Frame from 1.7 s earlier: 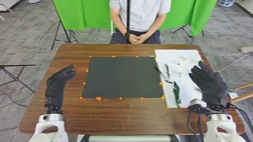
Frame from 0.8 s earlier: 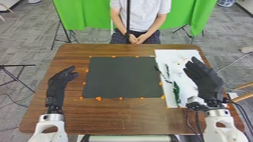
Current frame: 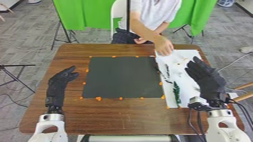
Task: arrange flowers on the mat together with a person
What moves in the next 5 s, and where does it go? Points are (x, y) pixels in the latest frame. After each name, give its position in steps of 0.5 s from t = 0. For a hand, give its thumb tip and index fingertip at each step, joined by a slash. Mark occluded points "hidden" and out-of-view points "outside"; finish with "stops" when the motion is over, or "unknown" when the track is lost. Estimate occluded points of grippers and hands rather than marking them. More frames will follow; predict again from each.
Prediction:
green leafy stem: (177, 93) (174, 96) (131, 89) (101, 86) stops
branched sprig with buds: (206, 92) (206, 92) (206, 92) (206, 92) (206, 92) (206, 92) (206, 92) (206, 92) (206, 92) (199, 87) (182, 75)
right robot hand: (185, 69)/(187, 64) (187, 69)/(189, 65) (188, 71)/(190, 66) (187, 71)/(188, 66) (189, 72)/(192, 68) (195, 76)/(201, 73) (201, 80)/(210, 77) (203, 89)/(214, 86) (205, 95)/(215, 93) (201, 92)/(208, 92) (186, 78)/(193, 81)
human hand on the left: (172, 48)/(170, 54) (173, 76)/(170, 82) (132, 82)/(128, 85) (106, 84)/(95, 83) (114, 76)/(101, 75) (125, 57)/(117, 59) (136, 38)/(133, 42) (138, 35)/(137, 39) stops
human hand on the right: (134, 39)/(137, 43) (137, 39)/(139, 43) (139, 39)/(140, 43) (138, 39)/(140, 43) (137, 38)/(137, 42) (136, 36)/(134, 41) (134, 35)/(130, 40) stops

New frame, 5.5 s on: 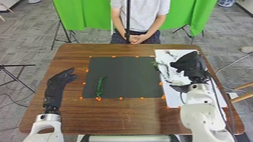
branched sprig with buds: (166, 62) (137, 71) (125, 81) (119, 84) (118, 86) stops
left robot hand: (77, 75)/(74, 68) (78, 77)/(75, 69) (78, 77)/(76, 70) (79, 78)/(77, 70) (79, 78)/(77, 70) stops
right robot hand: (171, 64)/(177, 71) (141, 74)/(148, 79) (129, 83)/(135, 87) (122, 86)/(129, 89) (121, 86)/(128, 90) (120, 87)/(128, 91) (119, 89)/(127, 89) (119, 89)/(130, 83) (144, 76)/(148, 67) (181, 65)/(175, 52) (192, 70)/(190, 61)
human hand on the left: (139, 37)/(137, 41) (139, 37)/(137, 41) (139, 37)/(137, 41) (139, 37)/(137, 41) (139, 37)/(137, 41) (139, 37)/(137, 41) (139, 37)/(137, 41) (139, 37)/(137, 41) (139, 37)/(137, 41) (142, 41)/(140, 45) (150, 51)/(148, 55)

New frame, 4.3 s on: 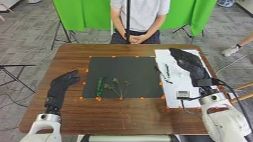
dark forked stem: (164, 73) (164, 73) (164, 73) (164, 73) (143, 82) (140, 86) stops
right robot hand: (177, 63)/(170, 49) (187, 68)/(184, 57) (198, 73)/(198, 66) (207, 79)/(211, 74) (204, 81)/(210, 75) (203, 81)/(207, 75) (200, 79)/(200, 74) (193, 76)/(193, 70) (179, 69)/(185, 60) (173, 73)/(177, 66) (176, 75)/(179, 68)
human hand on the left: (139, 37)/(137, 41) (147, 47)/(145, 51) (155, 57)/(152, 61) (162, 70)/(159, 73) (146, 75)/(142, 79) (151, 70)/(145, 72) (142, 48)/(139, 52) (137, 36)/(135, 40) (137, 38)/(136, 42) stops
human hand on the right: (135, 37)/(131, 43) (135, 38)/(133, 43) (135, 39)/(135, 43) (136, 40)/(138, 43) (139, 39)/(139, 43) (138, 39)/(138, 43) (135, 37)/(133, 42) (134, 36)/(131, 42) (136, 38)/(132, 43) stops

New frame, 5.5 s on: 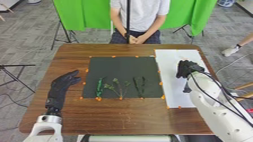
pale blue flower: (179, 75) hidden hidden hidden hidden hidden hidden hidden (94, 84) stops
left robot hand: (81, 78)/(79, 70) (81, 78)/(78, 70) (67, 80)/(64, 72) (63, 82)/(58, 74) (64, 81)/(59, 73) (66, 79)/(62, 72) (68, 80)/(63, 72) (68, 81)/(64, 74) (69, 83)/(66, 75) (71, 84)/(67, 76) (72, 85)/(68, 77)
right robot hand: (177, 77)/(179, 71) (178, 79)/(179, 74) (155, 53)/(155, 46) (111, 61)/(108, 54) (97, 70)/(92, 64) (91, 78)/(86, 72) (88, 73)/(84, 67) (87, 61)/(85, 52) (112, 52)/(114, 42) (179, 48)/(186, 40) (201, 56)/(209, 49)

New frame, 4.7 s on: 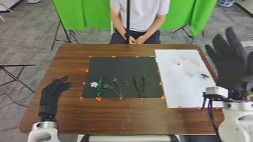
white flower: (191, 74) (191, 74) (191, 74) (186, 75) (152, 77) (105, 71) (100, 75) stops
right robot hand: (206, 46)/(214, 39) (198, 63)/(205, 56) (191, 76)/(197, 70) (191, 76)/(197, 70) (192, 74)/(198, 68) (196, 71)/(201, 65) (200, 72)/(205, 67) (200, 68)/(204, 63) (203, 60)/(209, 52) (203, 63)/(210, 55) (200, 74)/(208, 68)
human hand on the left: (136, 40)/(134, 43) (144, 37)/(140, 42) (158, 42)/(153, 47) (183, 71)/(182, 75) (152, 74)/(149, 77) (115, 69)/(112, 72) (150, 59)/(147, 63) (146, 35)/(144, 39) (135, 38)/(134, 42) stops

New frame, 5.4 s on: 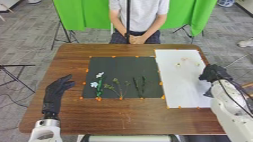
dark blue flower: (205, 76) hidden hidden hidden hidden hidden (111, 83) stops
left robot hand: (75, 82)/(72, 75) (74, 83)/(71, 75) (75, 83)/(71, 75) (76, 82)/(73, 74) (77, 82)/(73, 74) (77, 82)/(74, 74) (78, 81)/(74, 74) (78, 82)/(75, 75) (79, 83)/(76, 76) stops
right robot hand: (199, 78)/(204, 72) (198, 68)/(201, 64) (167, 44)/(170, 38) (123, 59)/(121, 52) (118, 67)/(116, 61) (113, 76)/(111, 70) (115, 79)/(113, 73) (140, 62)/(141, 55) (165, 44)/(168, 37) (184, 57)/(189, 52) (179, 69)/(184, 62)

